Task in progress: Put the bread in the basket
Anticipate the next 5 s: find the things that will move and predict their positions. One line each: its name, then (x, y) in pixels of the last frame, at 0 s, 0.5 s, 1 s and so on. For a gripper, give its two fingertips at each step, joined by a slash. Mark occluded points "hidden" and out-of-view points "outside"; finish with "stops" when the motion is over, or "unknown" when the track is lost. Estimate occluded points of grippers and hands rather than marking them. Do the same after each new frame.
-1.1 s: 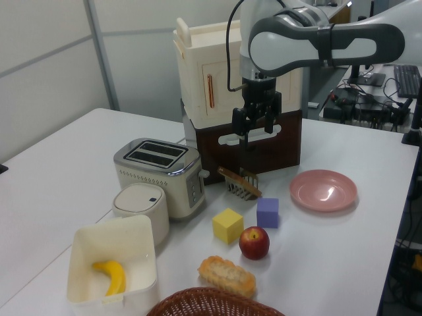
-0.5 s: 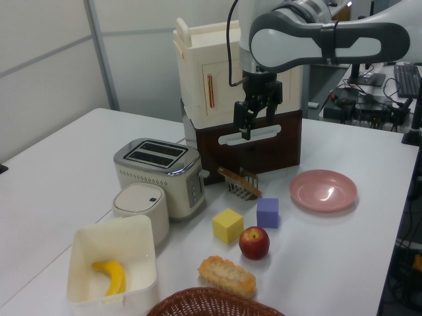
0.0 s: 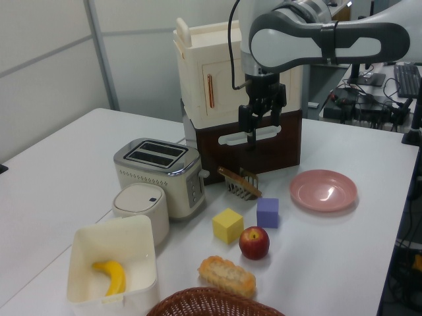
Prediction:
gripper: (274, 125)/(253, 142) (278, 128)/(258, 145) (280, 129)/(260, 146) (281, 133)/(260, 149) (285, 166)/(255, 180) (281, 200)/(250, 211) (274, 222)/(239, 227) (259, 251)/(224, 258) (244, 253)/(211, 262) (243, 255)/(211, 267) (244, 257)/(214, 270)

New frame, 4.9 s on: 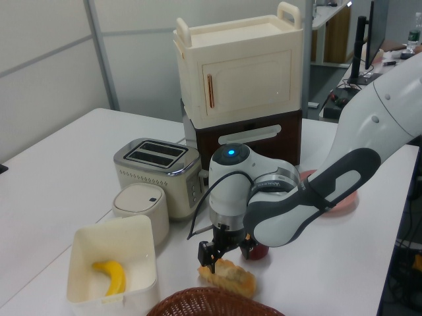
golden bread loaf: (227, 276) (227, 276) (233, 274) (232, 269) (232, 244) (238, 270) (240, 293) hidden hidden hidden hidden
gripper: (244, 257)/(213, 269) (244, 259)/(215, 274) (235, 266)/(225, 271) (231, 265)/(226, 268) (226, 228)/(222, 230) (231, 261)/(226, 264) (231, 283)/(227, 287) (230, 287)/(218, 302) (242, 265)/(211, 299) (267, 181)/(242, 209) (286, 136)/(265, 159)

